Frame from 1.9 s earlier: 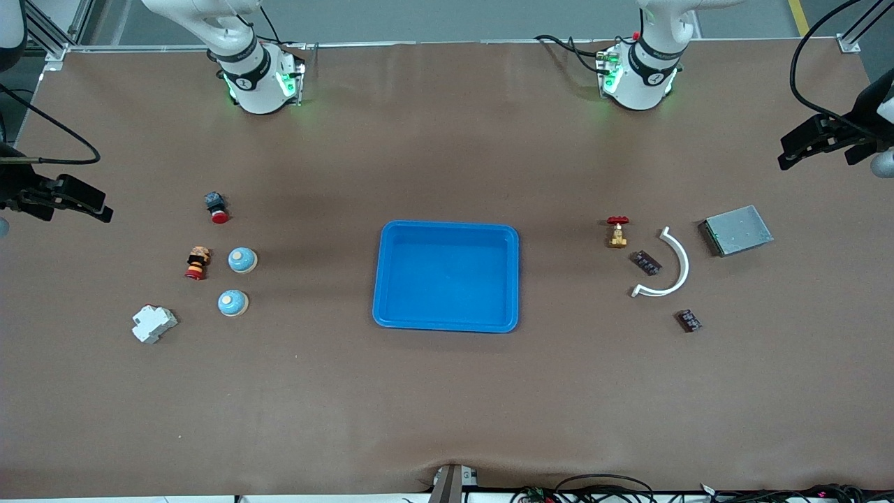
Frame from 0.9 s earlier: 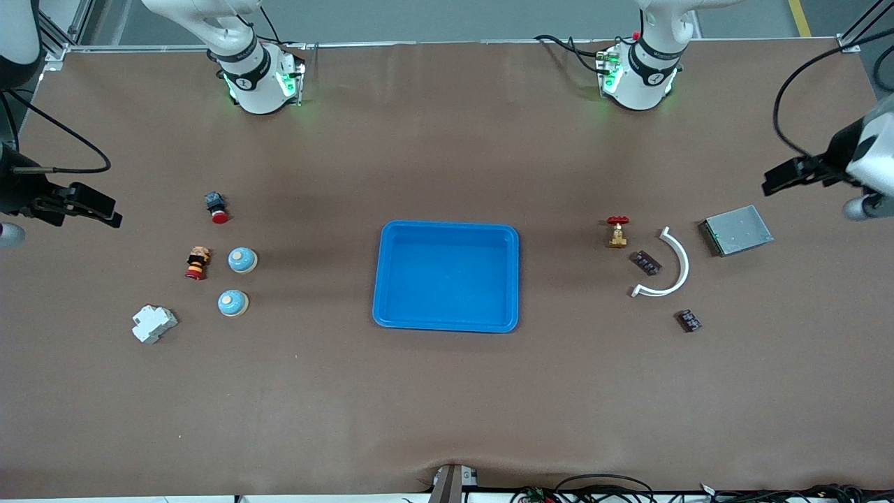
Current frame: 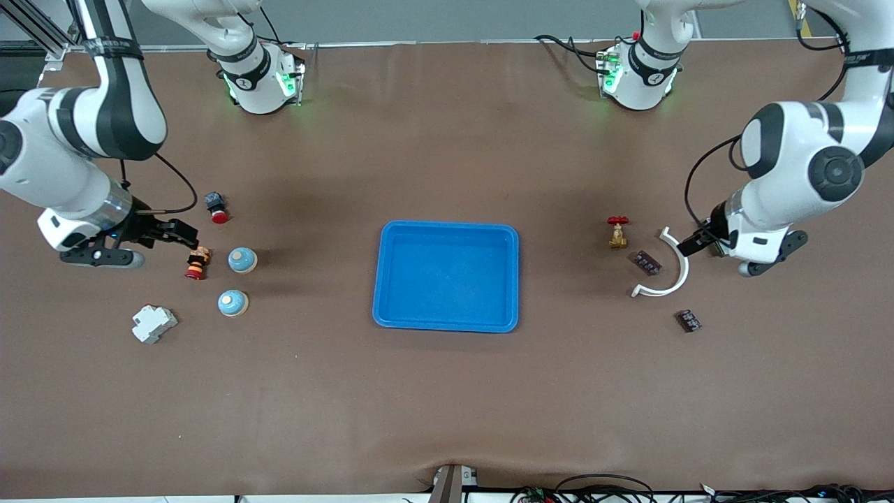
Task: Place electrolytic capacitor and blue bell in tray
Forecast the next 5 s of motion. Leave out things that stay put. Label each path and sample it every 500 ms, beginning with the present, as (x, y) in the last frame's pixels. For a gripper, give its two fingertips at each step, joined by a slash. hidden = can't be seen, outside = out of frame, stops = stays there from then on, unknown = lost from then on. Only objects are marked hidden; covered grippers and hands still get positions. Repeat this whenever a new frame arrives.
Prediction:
blue bell: (242, 260) (242, 260) (242, 260) (242, 260) (242, 260) (243, 260) (259, 261) (314, 256) (364, 252) (396, 256) (411, 258)
black electrolytic capacitor: (645, 261) (645, 261) (646, 261) (649, 263) (655, 271) (617, 279) (568, 275) (517, 267) (497, 264) stops
robot's left gripper: (682, 249)/(715, 226) (658, 266)/(687, 245) (645, 269)/(669, 251) (644, 268)/(658, 258) (651, 277)/(660, 271) (614, 287)/(622, 279) (568, 282)/(576, 273) (513, 273)/(520, 264) (496, 268)/(501, 257) (493, 269)/(498, 258) (489, 287)/(503, 255)
robot's right gripper: (154, 244)/(194, 246) (186, 256)/(224, 257) (205, 266)/(241, 267) (217, 262)/(251, 262) (224, 261)/(258, 260) (234, 262)/(257, 261) (246, 261)/(270, 261) (299, 255)/(324, 259) (355, 247)/(379, 255) (388, 250)/(411, 259) (402, 250)/(423, 259)

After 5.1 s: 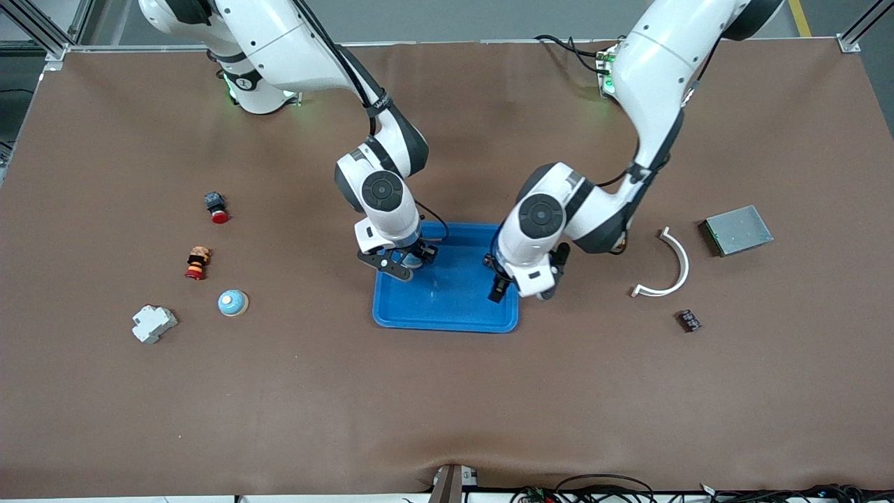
black electrolytic capacitor: (689, 320) (689, 320) (689, 320) (688, 323) (687, 326) (686, 327) (686, 329) (655, 332) (592, 328) (531, 312) (494, 305)
robot's left gripper: (494, 292)/(508, 259) (598, 319)/(610, 282) (677, 328)/(697, 297) (679, 330)/(703, 303) (675, 327)/(698, 305) (680, 324)/(694, 312) (683, 325)/(693, 317) (648, 334)/(656, 323) (587, 329)/(593, 317) (523, 312)/(529, 300) (485, 303)/(491, 291)
robot's right gripper: (403, 249)/(424, 259) (407, 253)/(428, 262) (407, 253)/(437, 266) (389, 259)/(425, 269) (325, 289)/(364, 294) (235, 299)/(277, 298) (212, 296)/(252, 293) (193, 303)/(233, 300) (203, 303)/(240, 301) (215, 303)/(251, 301) (215, 303)/(251, 301)

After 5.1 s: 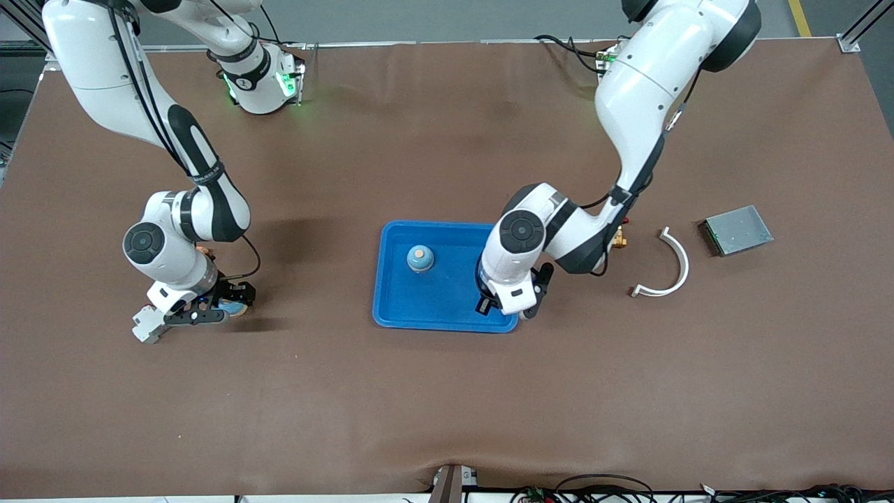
blue bell: (232, 302) (237, 307) (289, 310) (349, 296) (388, 293) (410, 290) (416, 286) stops
robot's left gripper: (484, 304)/(489, 292) (482, 306)/(488, 291) (482, 325)/(497, 291) (550, 340)/(572, 305) (622, 322)/(655, 291) (694, 300)/(737, 275) (761, 268)/(815, 252) (778, 238)/(839, 229) (788, 222)/(848, 214) (801, 201)/(863, 193) (796, 173)/(857, 166)
robot's right gripper: (218, 303)/(249, 302) (225, 307)/(251, 306) (282, 305)/(307, 309) (343, 288)/(368, 297) (378, 286)/(401, 297) (402, 282)/(424, 294) (409, 278)/(430, 290) (404, 278)/(431, 292) (401, 274)/(433, 292) (375, 286)/(412, 299) (299, 309)/(341, 316)

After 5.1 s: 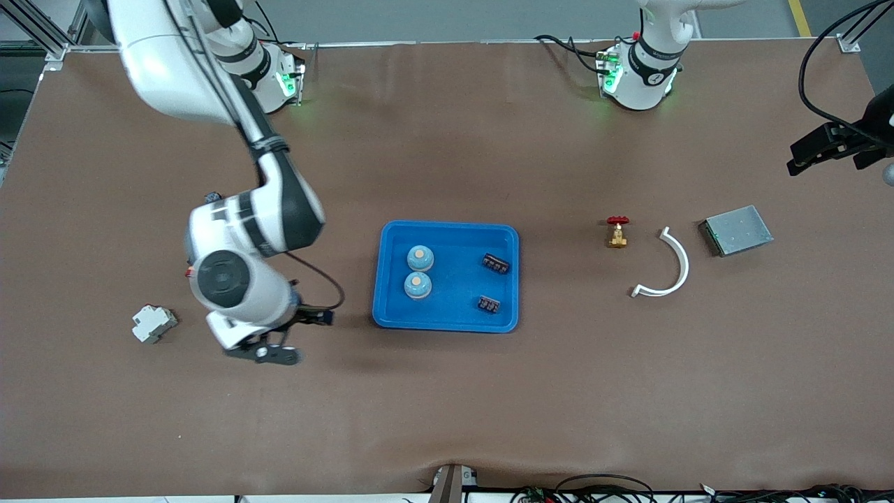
robot's left gripper: (792, 171)/(853, 165) (791, 167)/(852, 161) (784, 168)/(845, 162) (784, 169)/(846, 164) (776, 169)/(838, 165) (776, 169)/(838, 165) (775, 165)/(837, 161) (778, 161)/(840, 156) (779, 160)/(841, 155) (773, 159)/(834, 156) (775, 153)/(836, 150)
robot's right gripper: (280, 313)/(323, 319) (199, 321)/(243, 322) (151, 296)/(198, 297) (97, 279)/(146, 281) (73, 254)/(126, 256) (63, 231)/(117, 233) (53, 224)/(109, 226) (46, 218)/(103, 220) (38, 213)/(95, 216) (37, 210)/(94, 213) (33, 206)/(91, 209)

